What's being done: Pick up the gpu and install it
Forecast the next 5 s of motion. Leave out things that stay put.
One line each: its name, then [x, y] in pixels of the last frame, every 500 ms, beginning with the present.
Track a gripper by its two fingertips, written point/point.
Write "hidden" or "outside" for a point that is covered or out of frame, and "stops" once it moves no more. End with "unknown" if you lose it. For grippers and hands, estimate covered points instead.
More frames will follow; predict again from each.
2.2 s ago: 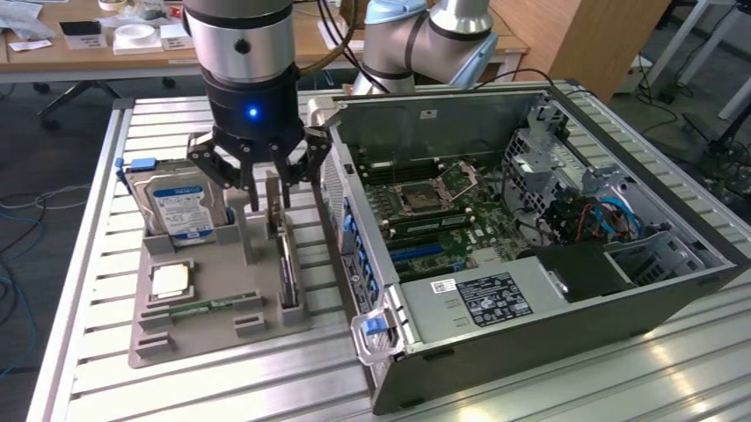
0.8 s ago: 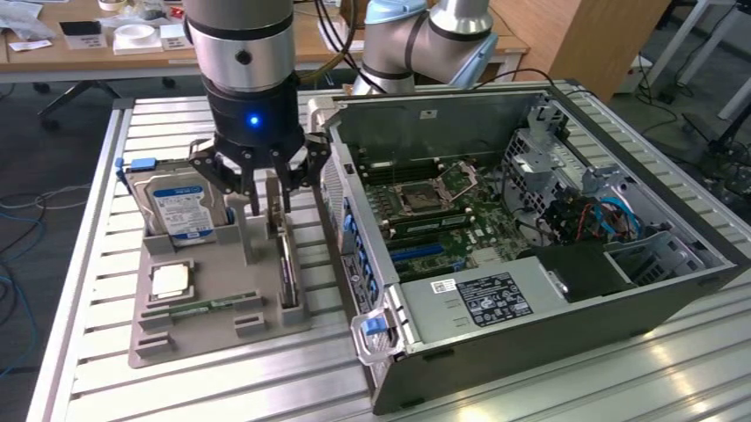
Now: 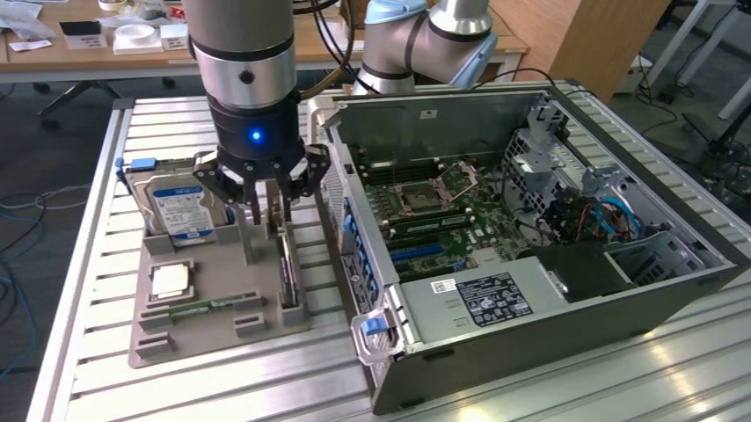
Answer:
black two-finger gripper: [257, 224]/[289, 220] [258, 224]/[290, 221] [261, 226]/[292, 223] [262, 227]/[294, 223] [263, 229]/[295, 225] [264, 232]/[295, 228] [264, 235]/[295, 231] [265, 238]/[296, 234] [266, 241]/[296, 238] [267, 245]/[297, 241] [267, 248]/[297, 245]

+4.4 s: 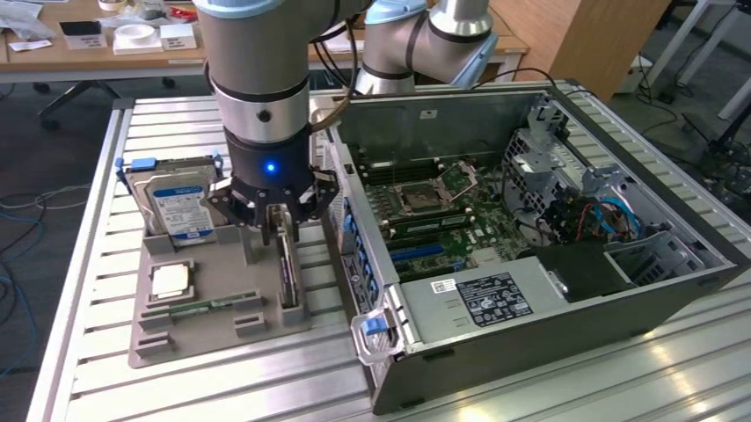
black two-finger gripper: [266, 244]/[297, 240] [267, 247]/[297, 244] [268, 251]/[297, 247] [268, 253]/[297, 250] [268, 255]/[298, 252] [268, 258]/[298, 254] [269, 260]/[298, 257] stops

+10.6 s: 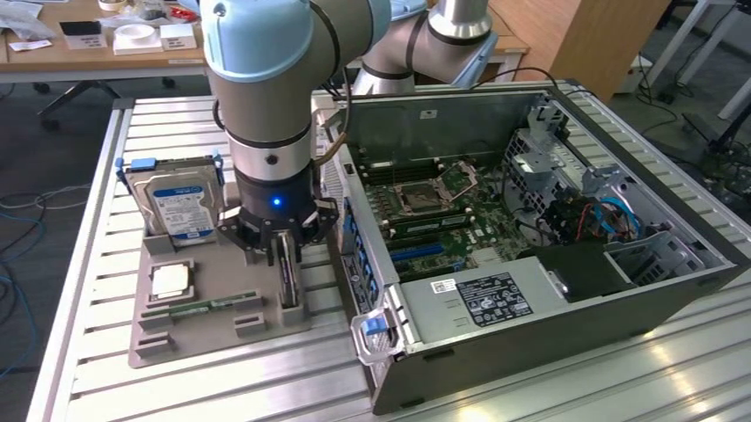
graphics card: [286, 268] [287, 268] [287, 268] [287, 268] [287, 267] [287, 265] [287, 263] [286, 262] [285, 254] [284, 245] [283, 236]
black two-finger gripper: [271, 265]/[299, 261] [275, 265]/[295, 262] [277, 265]/[293, 263] [277, 265]/[293, 263] [277, 263]/[293, 261] [276, 262]/[293, 259] [276, 260]/[293, 258] [276, 258]/[293, 256] [275, 251]/[293, 248] [273, 241]/[292, 239] [272, 232]/[291, 230]

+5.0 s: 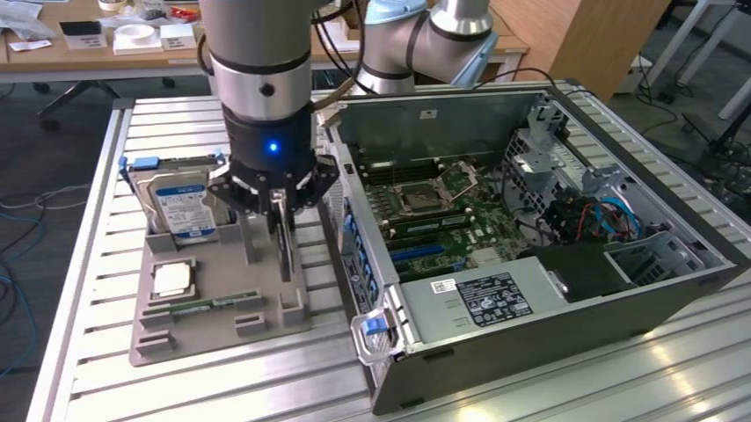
graphics card: [283, 236] [282, 229] [282, 222] [282, 215] [281, 211] [281, 209] [280, 205] [280, 197] [279, 190] stops
black two-finger gripper: [272, 232]/[291, 230] [272, 226]/[291, 224] [271, 220]/[290, 217] [270, 213]/[290, 211] [270, 210]/[290, 208] [269, 208]/[290, 206] [268, 205]/[290, 202] [267, 198]/[289, 195] [266, 191]/[288, 189] stops

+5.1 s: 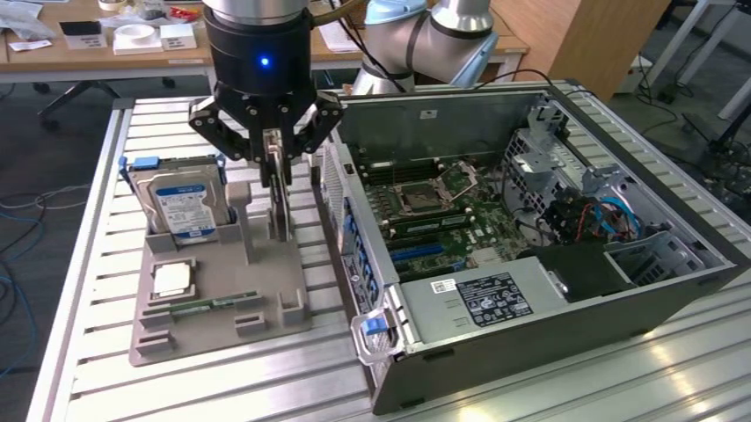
graphics card: [278, 185] [277, 177] [277, 170] [276, 163] [276, 162] [276, 158] [276, 152] [276, 152] [277, 151] [281, 149] [290, 148]
black two-finger gripper: [265, 186]/[287, 184] [264, 180]/[287, 177] [264, 173]/[287, 170] [263, 165]/[286, 163] [263, 164]/[286, 162] [262, 161]/[286, 159] [262, 156]/[286, 154] [262, 156]/[286, 154] [263, 155]/[288, 153] [267, 154]/[292, 152] [276, 153]/[300, 150]

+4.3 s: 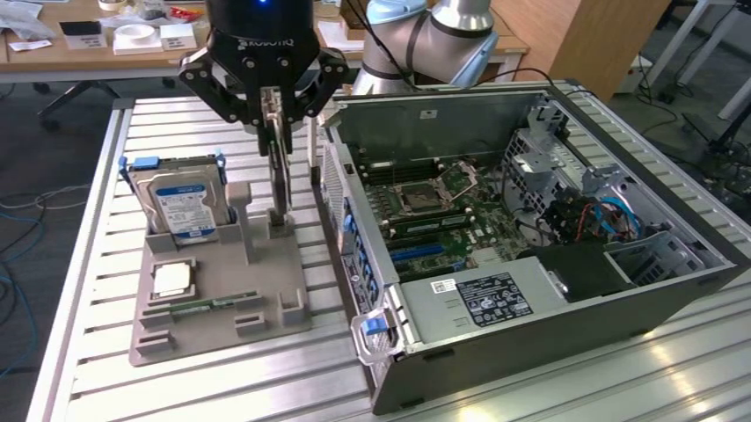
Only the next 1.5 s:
graphics card: [278, 150] [286, 148] [295, 147] [303, 145]
black two-finger gripper: [264, 155]/[289, 152] [272, 153]/[296, 151] [280, 152]/[304, 149] [289, 150]/[312, 148]

